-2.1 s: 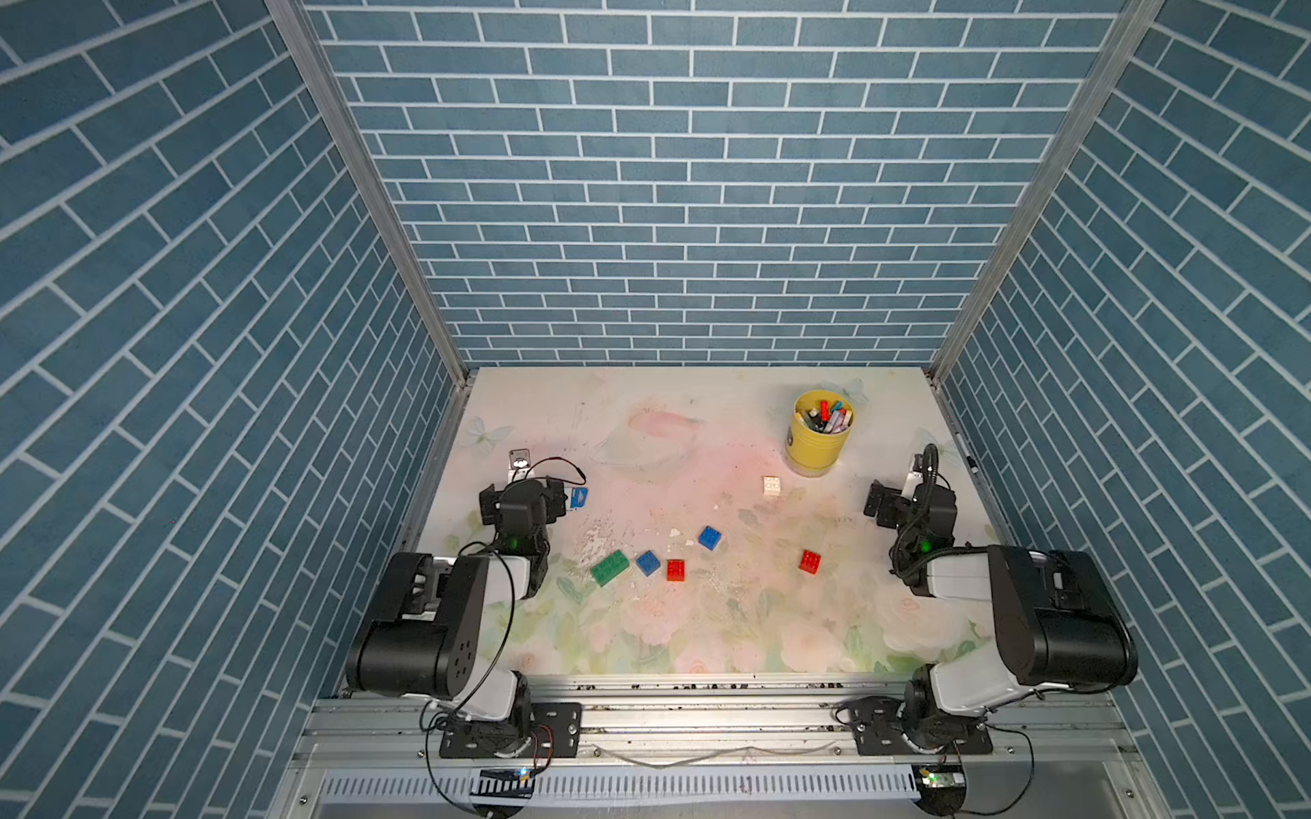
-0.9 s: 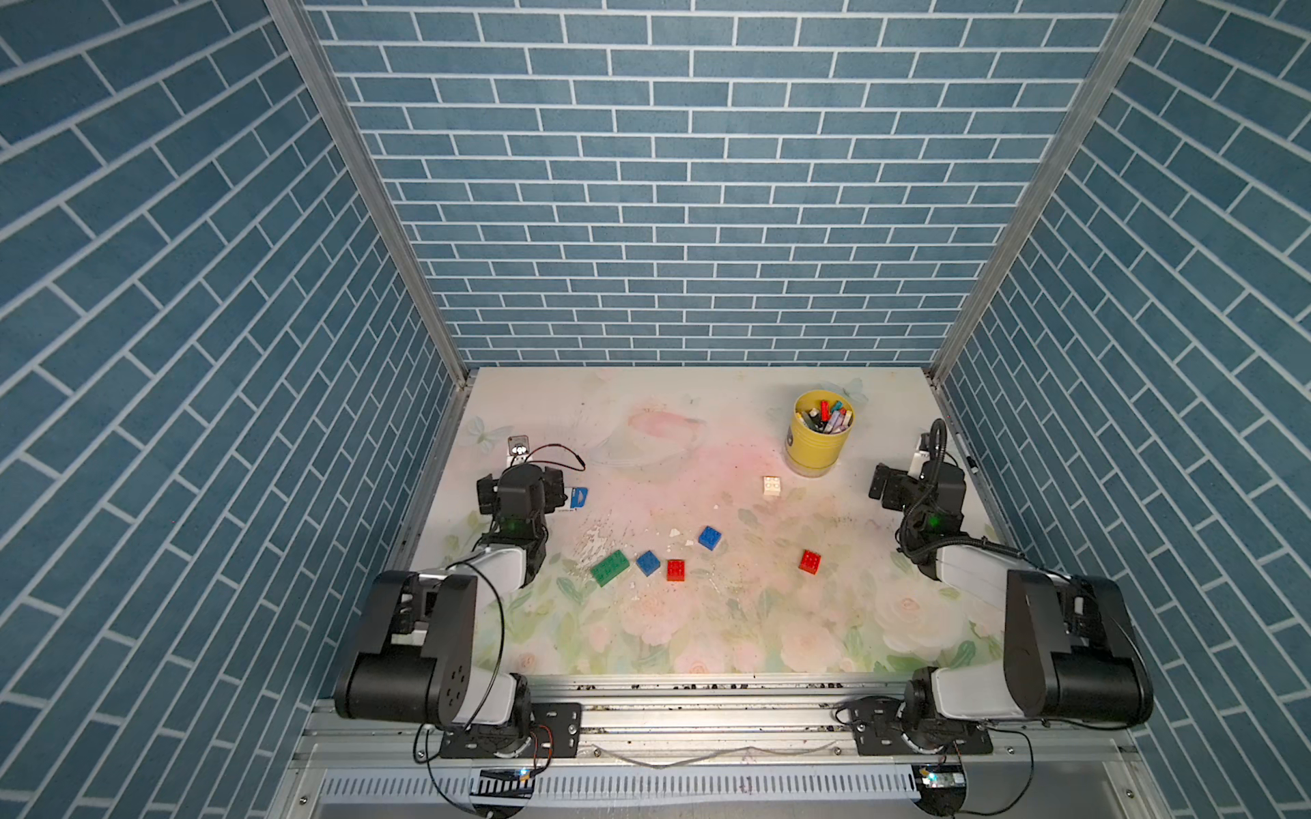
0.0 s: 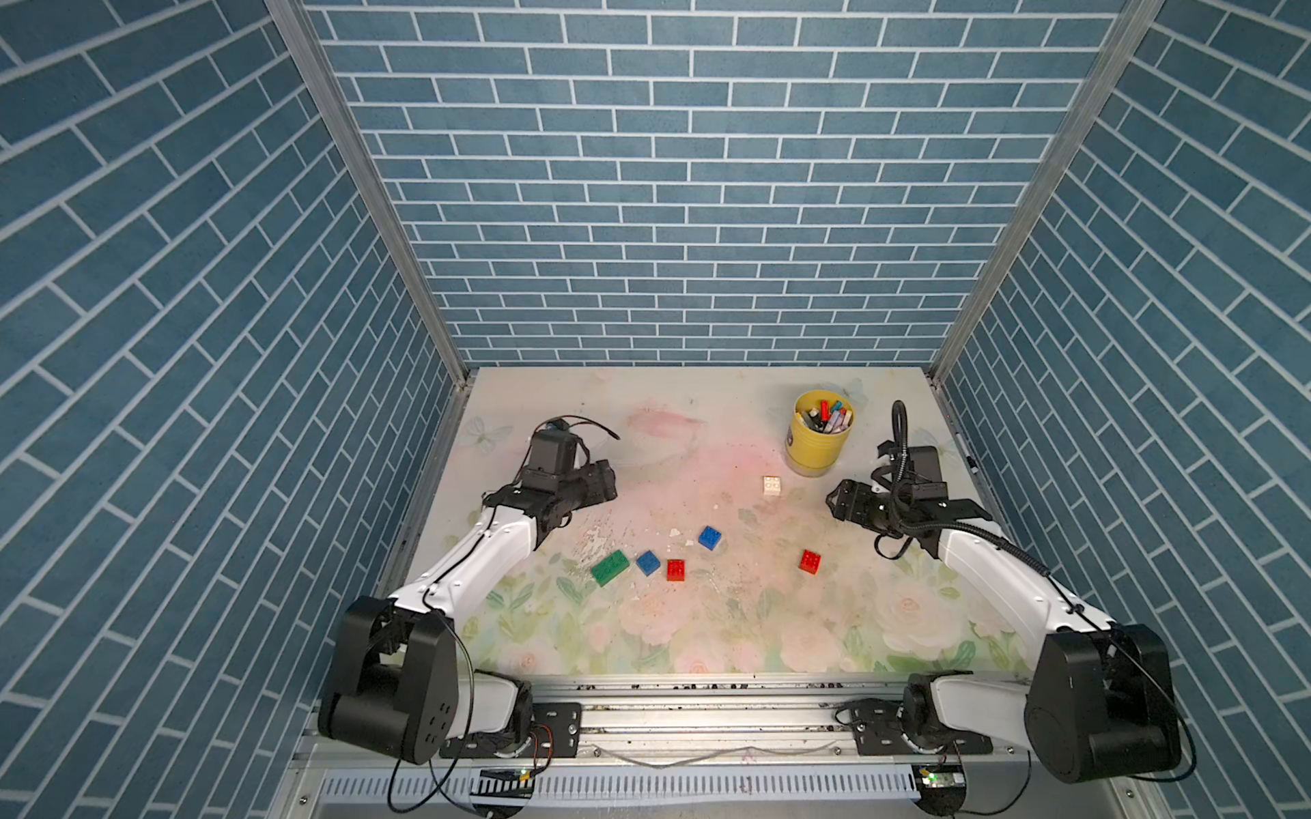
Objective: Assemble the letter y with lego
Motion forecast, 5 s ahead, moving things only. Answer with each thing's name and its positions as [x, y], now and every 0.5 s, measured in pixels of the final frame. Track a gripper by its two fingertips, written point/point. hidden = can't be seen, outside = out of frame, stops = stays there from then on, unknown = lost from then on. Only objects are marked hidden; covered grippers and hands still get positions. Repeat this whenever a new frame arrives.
robot's left gripper: [574, 485]/[613, 475] [597, 531]/[635, 522] [590, 539]/[630, 529] [589, 545]/[629, 534] [590, 545]/[630, 534] [601, 549]/[641, 540] [612, 553]/[653, 546] [612, 554]/[653, 547] [613, 554]/[654, 547] stops
robot's right gripper: [828, 499]/[862, 512] [744, 527]/[779, 522] [697, 543]/[725, 527] [707, 545]/[720, 535] [716, 545]/[736, 533] [746, 506]/[775, 499] [758, 491]/[786, 488] [761, 482]/[779, 481] [760, 487]/[773, 486] [739, 510]/[752, 504] [724, 534]/[736, 527]

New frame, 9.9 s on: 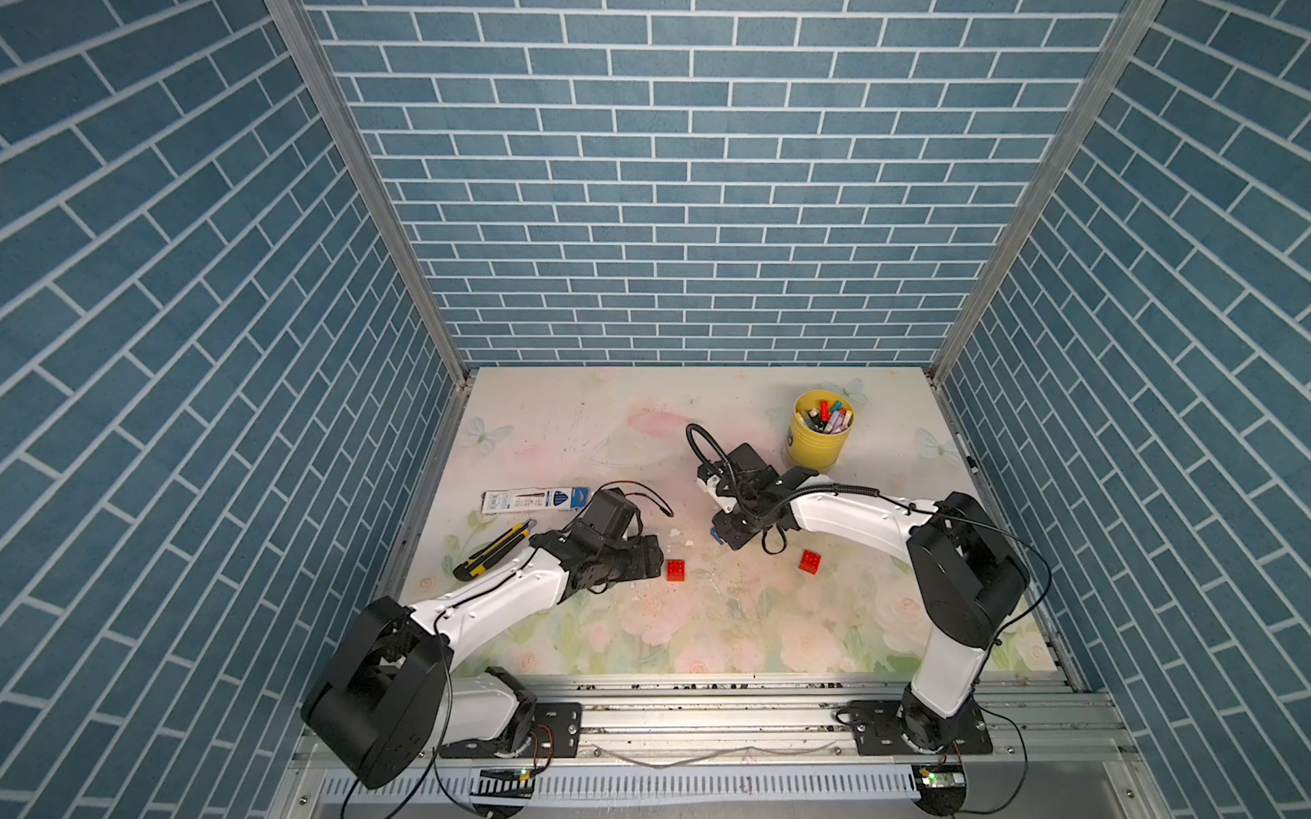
robot's right gripper: [719, 538]/[730, 529] [720, 537]/[731, 528] [726, 539]/[738, 530] [725, 542]/[736, 533] [724, 540]/[735, 529] [730, 538]/[740, 527] [756, 539]/[768, 529] [722, 554]/[732, 544] [732, 557]/[746, 544] stops

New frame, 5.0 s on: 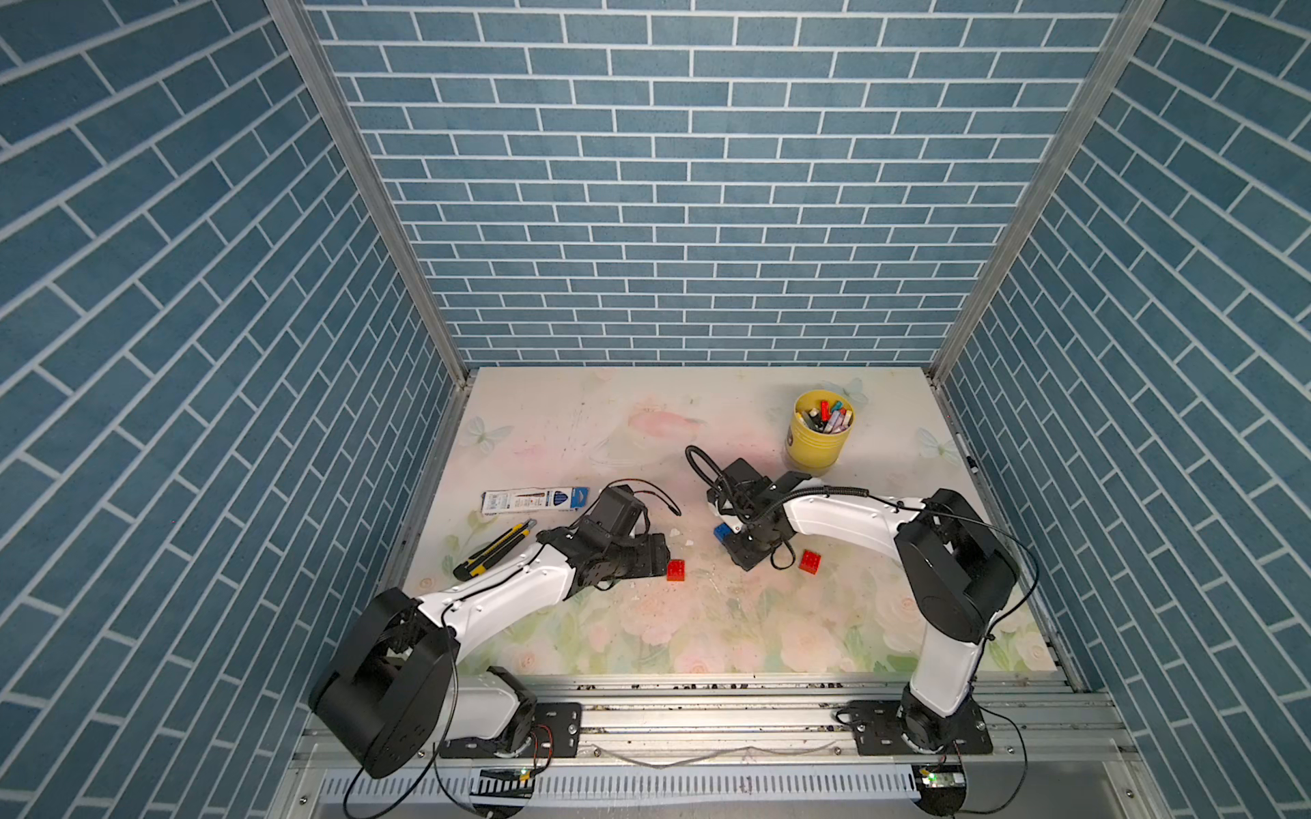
robot's left gripper: [629, 560]/[669, 556] [629, 560]/[669, 556] [628, 560]/[669, 557] [633, 558]/[673, 555] [638, 558]/[677, 556] [636, 557]/[676, 556] [634, 558]/[674, 556] [634, 558]/[674, 557] [630, 561]/[670, 560] [616, 562]/[660, 559] [592, 581]/[641, 571]
robot's right gripper: [735, 561]/[749, 550] [734, 560]/[748, 548] [735, 550]/[747, 541] [729, 530]/[741, 521] [726, 539]/[738, 530] [726, 540]/[737, 531] [727, 542]/[739, 533] [723, 539]/[734, 530] [719, 522]/[732, 513] [721, 515]/[743, 500] [736, 526]/[762, 514]

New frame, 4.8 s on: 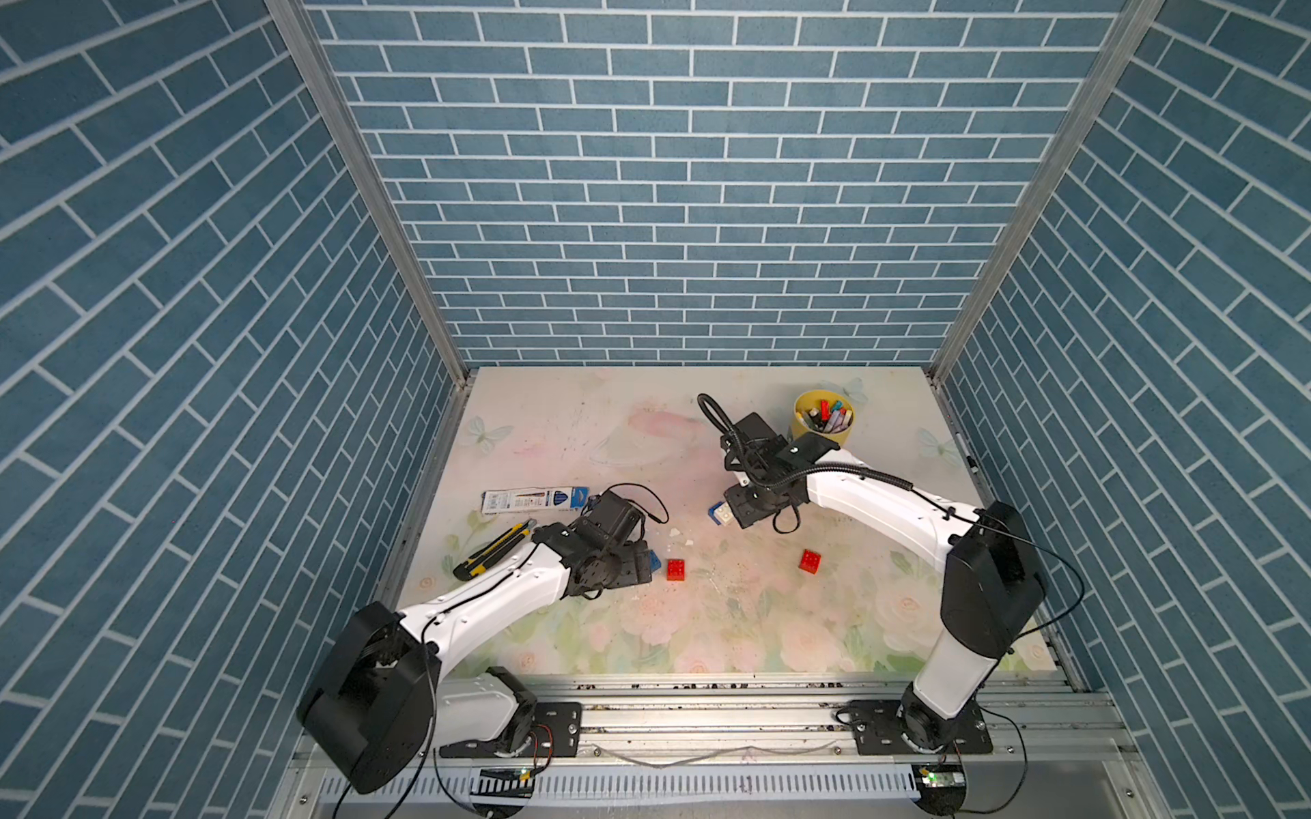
blue square lego brick: [649, 561] hidden hidden hidden hidden hidden [721, 549] stops
robot's left gripper: [595, 576]/[644, 567] [600, 566]/[647, 556] [618, 551]/[655, 542] [624, 554]/[659, 547] [641, 552]/[658, 550] [664, 542]/[675, 541] [714, 536]/[722, 533] [720, 548]/[728, 546] [707, 545]/[728, 539] [669, 535]/[702, 530] [595, 576]/[644, 566]
robot's right gripper: [734, 514]/[759, 501] [738, 542]/[763, 533] [729, 543]/[753, 533] [732, 544]/[755, 536] [734, 547]/[757, 538] [740, 547]/[763, 538] [752, 538]/[777, 530] [760, 532]/[785, 525] [759, 532]/[784, 525] [753, 534]/[779, 527] [745, 537]/[772, 530]

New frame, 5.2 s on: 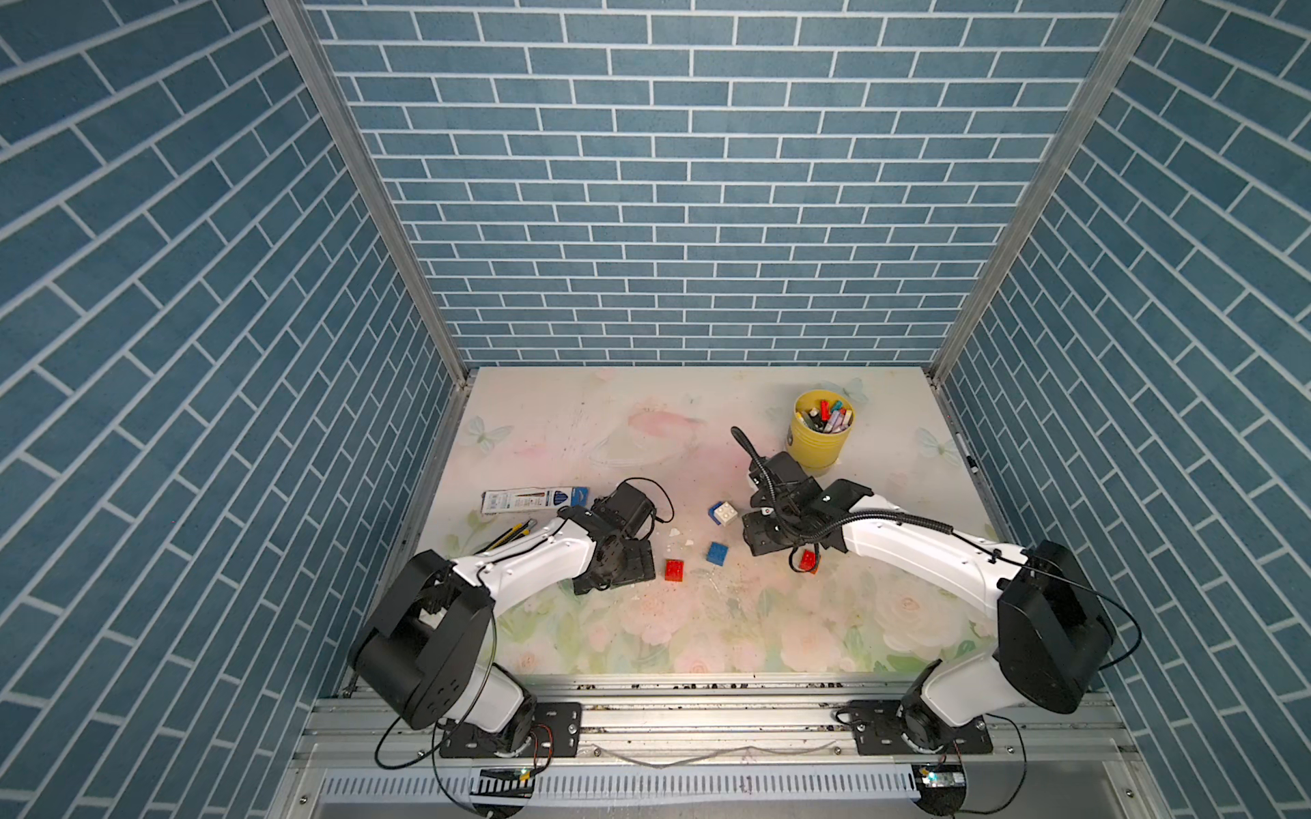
robot's left gripper: [596, 580]/[643, 570] [614, 570]/[647, 564] [649, 554]/[681, 551] [649, 571]/[682, 569] [656, 556]/[696, 554] [634, 548]/[679, 544] [601, 564]/[646, 557] [597, 565]/[642, 557] [595, 569]/[639, 561] [602, 572]/[639, 564] [633, 558]/[666, 553]
robot's right gripper: [745, 537]/[772, 530] [746, 538]/[772, 531] [747, 542]/[773, 535] [747, 542]/[773, 536] [744, 545]/[770, 539] [728, 551]/[753, 543] [706, 554]/[728, 541] [703, 565]/[719, 552] [704, 556]/[716, 547] [712, 551]/[726, 544] [727, 548]/[741, 543]

